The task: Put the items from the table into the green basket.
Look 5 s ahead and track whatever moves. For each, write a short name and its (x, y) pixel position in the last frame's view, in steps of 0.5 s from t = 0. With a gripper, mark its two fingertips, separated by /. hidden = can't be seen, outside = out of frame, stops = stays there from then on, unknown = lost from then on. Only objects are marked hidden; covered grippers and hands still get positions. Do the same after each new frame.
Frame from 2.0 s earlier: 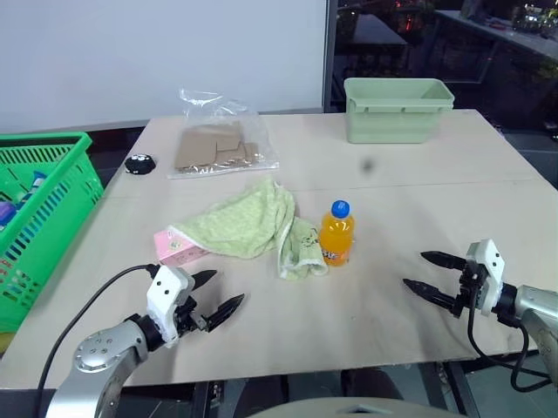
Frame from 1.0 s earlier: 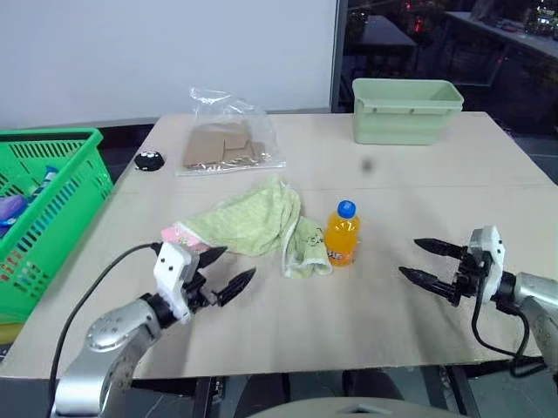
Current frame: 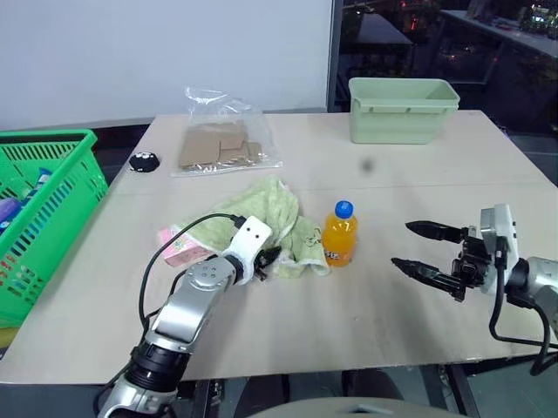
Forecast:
light green towel: (257, 226) (264, 220) (276, 126) (352, 117) (424, 132) (434, 193) (446, 237) (472, 254) (516, 290) (524, 293) (519, 286)
orange soda bottle: (339, 235) (337, 235) (338, 234) (338, 235) (295, 237) hidden hidden (305, 237) (340, 236) (345, 235) (337, 233)
long pink box: (228, 226) (227, 227) (227, 226) (225, 227) (166, 256) (118, 292) (142, 276) (174, 253) (226, 226) (234, 224) (222, 228)
left gripper: (264, 235)/(282, 248) (264, 203)/(272, 205) (257, 99)/(266, 102) (347, 80)/(355, 84) (416, 89)/(422, 94) (436, 98)/(460, 111) (347, 76)/(380, 99) (247, 52)/(286, 82) (239, 161)/(262, 199) (290, 214)/(306, 252) (325, 215)/(344, 249)
right gripper: (405, 225)/(391, 259) (405, 224)/(391, 258) (442, 179)/(421, 206) (500, 190)/(468, 209) (539, 213)/(497, 228) (548, 215)/(502, 229) (513, 211)/(475, 227) (469, 205)/(439, 225) (438, 203)/(416, 227) (442, 219)/(423, 246) (439, 224)/(419, 252)

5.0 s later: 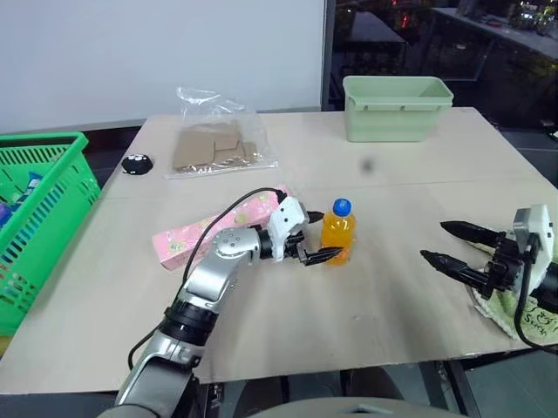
light green towel: (519, 286) (514, 278) (512, 281) (510, 284) (512, 293) (528, 322) (528, 324) (526, 314) (522, 304) (516, 292) (511, 288)
orange soda bottle: (337, 233) (334, 236) (278, 188) (222, 141) (137, 98) (24, 119) (11, 131) hidden hidden hidden hidden
long pink box: (222, 228) (213, 233) (215, 231) (217, 230) (232, 225) (265, 213) (263, 214) (260, 215) (247, 219) (228, 226) (222, 226)
left gripper: (325, 215)/(344, 249) (338, 224)/(356, 254) (278, 183)/(301, 203) (217, 142)/(246, 151) (127, 107)/(164, 103) (16, 125)/(54, 123) (2, 139)/(33, 138) (0, 142)/(39, 141) (78, 161)/(112, 170) (208, 197)/(221, 225) (228, 212)/(240, 236)
right gripper: (439, 224)/(419, 252) (439, 223)/(418, 252) (420, 206)/(403, 237) (400, 188)/(387, 222) (372, 173)/(363, 210) (349, 165)/(343, 206) (346, 169)/(340, 209) (348, 171)/(341, 211) (370, 186)/(359, 224) (397, 209)/(382, 243) (403, 213)/(387, 247)

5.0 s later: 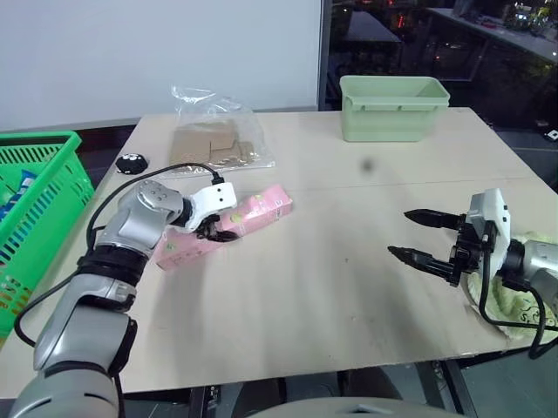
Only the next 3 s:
light green towel: (511, 288) (508, 285) (517, 295) (523, 306) stops
long pink box: (222, 226) (188, 144) (38, 115) (1, 111) (23, 128) (58, 157) (59, 169)
left gripper: (228, 212)/(240, 236) (186, 131)/(200, 149) outside outside outside (90, 119)/(129, 139) (133, 155)/(178, 173)
right gripper: (403, 213)/(387, 247) (391, 185)/(375, 223) (362, 171)/(352, 210) (352, 171)/(344, 211) (355, 169)/(348, 208) (363, 166)/(355, 203) (382, 180)/(371, 212)

